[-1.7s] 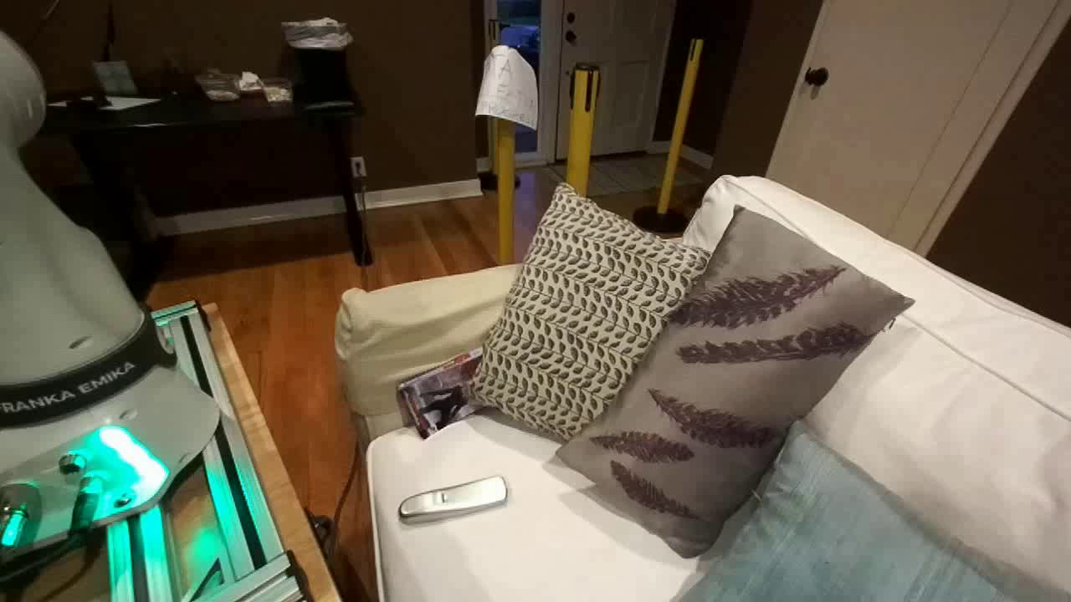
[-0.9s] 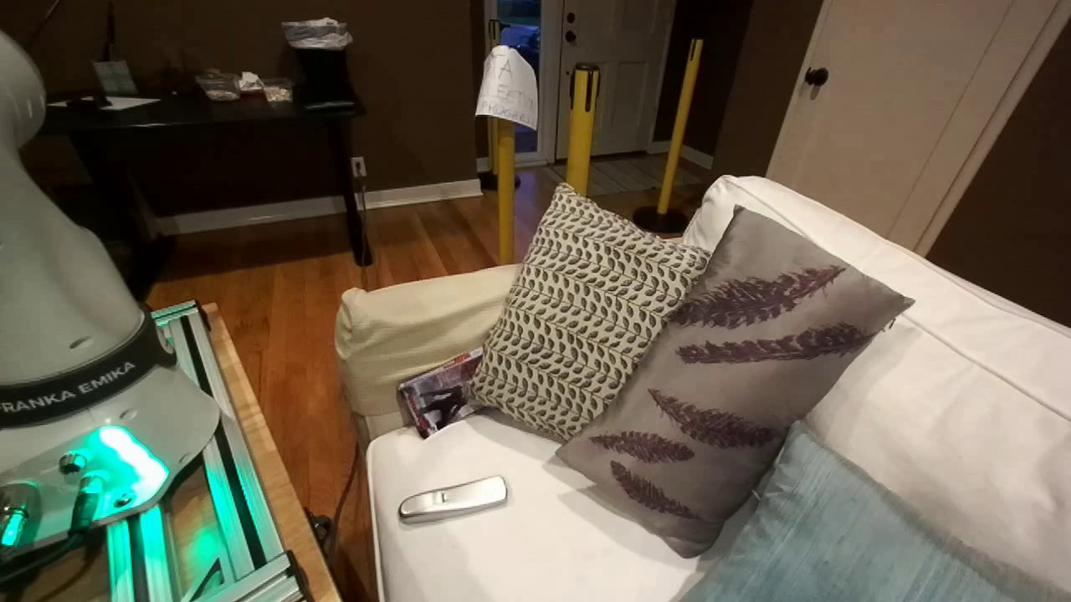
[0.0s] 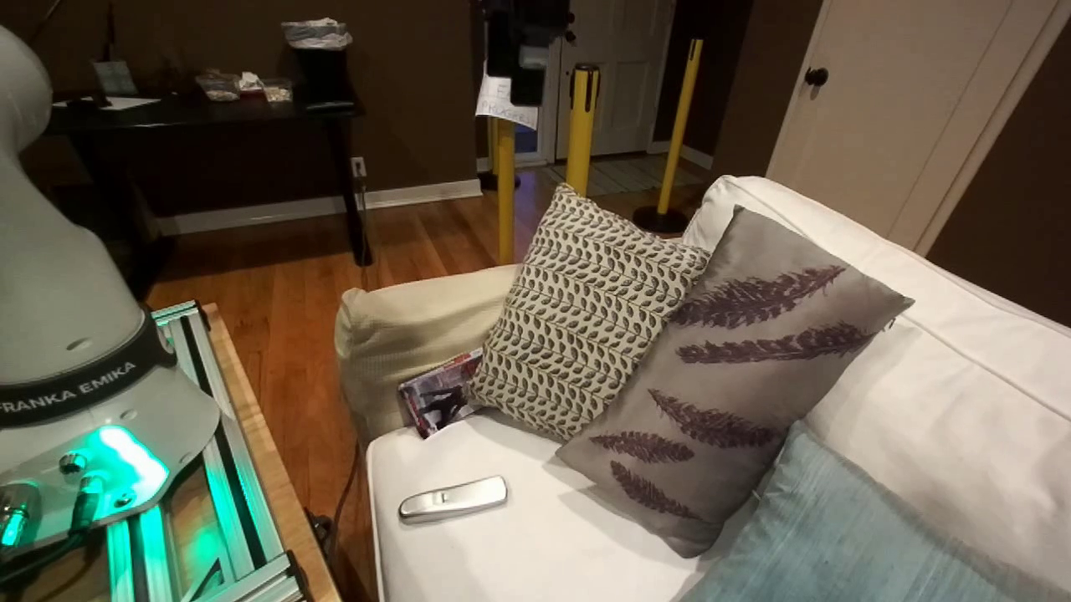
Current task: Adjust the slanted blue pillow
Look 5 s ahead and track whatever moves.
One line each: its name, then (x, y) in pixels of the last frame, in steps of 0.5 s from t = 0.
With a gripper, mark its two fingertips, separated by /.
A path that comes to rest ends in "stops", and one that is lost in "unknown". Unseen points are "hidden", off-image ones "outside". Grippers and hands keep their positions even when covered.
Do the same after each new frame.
gripper: (528, 105)/(502, 80) (627, 196)/(608, 156) (715, 289)/(700, 232) (766, 390)/(760, 320) (776, 396)/(769, 325) (771, 395)/(777, 336) (810, 426)/(825, 373) (851, 479)/(867, 423) (864, 495)/(882, 438) (851, 501)/(872, 446) (841, 519)/(864, 468)

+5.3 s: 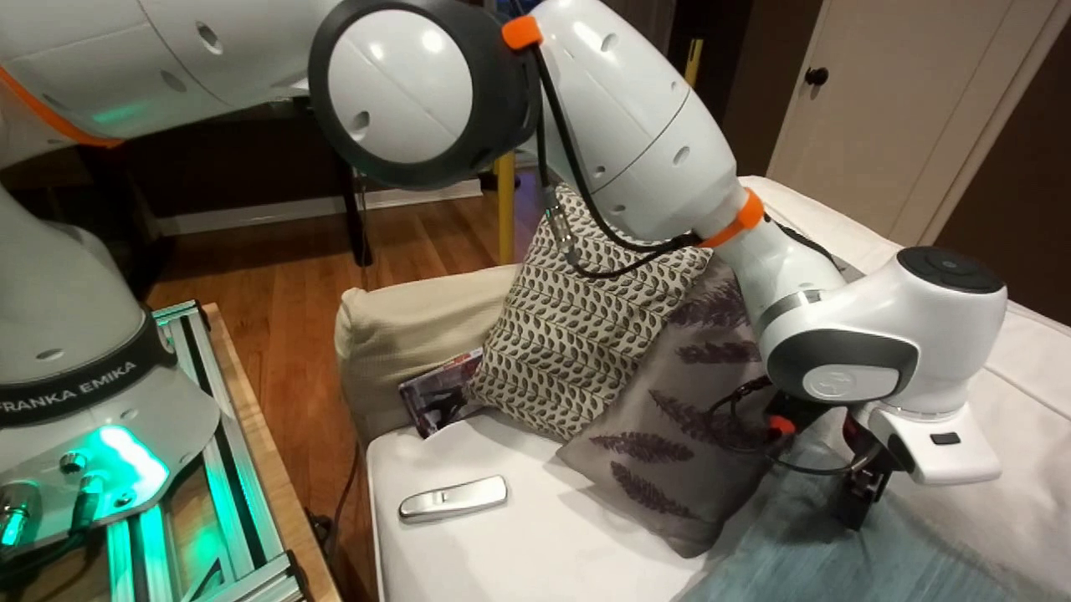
blue pillow: (864, 553) (864, 557) (862, 548) (861, 539) (866, 525) (889, 497) (912, 480) (913, 497) (897, 524) (887, 540) (887, 535)
gripper: (848, 526)/(870, 480) (856, 522)/(865, 505) (867, 514)/(872, 507) (902, 503)/(907, 496) (935, 466)/(941, 457) (949, 393)/(951, 383) (982, 365)/(980, 353) (931, 439)/(929, 428) (905, 501)/(905, 490) (906, 513)/(907, 488) (917, 522)/(915, 457)

